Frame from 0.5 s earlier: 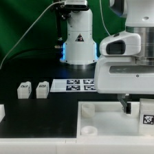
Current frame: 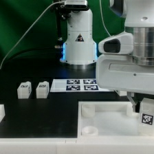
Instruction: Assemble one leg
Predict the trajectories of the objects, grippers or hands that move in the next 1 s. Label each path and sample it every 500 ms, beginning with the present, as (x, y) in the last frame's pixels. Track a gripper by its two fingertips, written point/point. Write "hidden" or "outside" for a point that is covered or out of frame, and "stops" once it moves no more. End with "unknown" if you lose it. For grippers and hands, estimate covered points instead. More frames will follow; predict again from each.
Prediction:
robot gripper: (138, 110)/(153, 113) (138, 108)/(153, 115) (146, 107)/(149, 118)

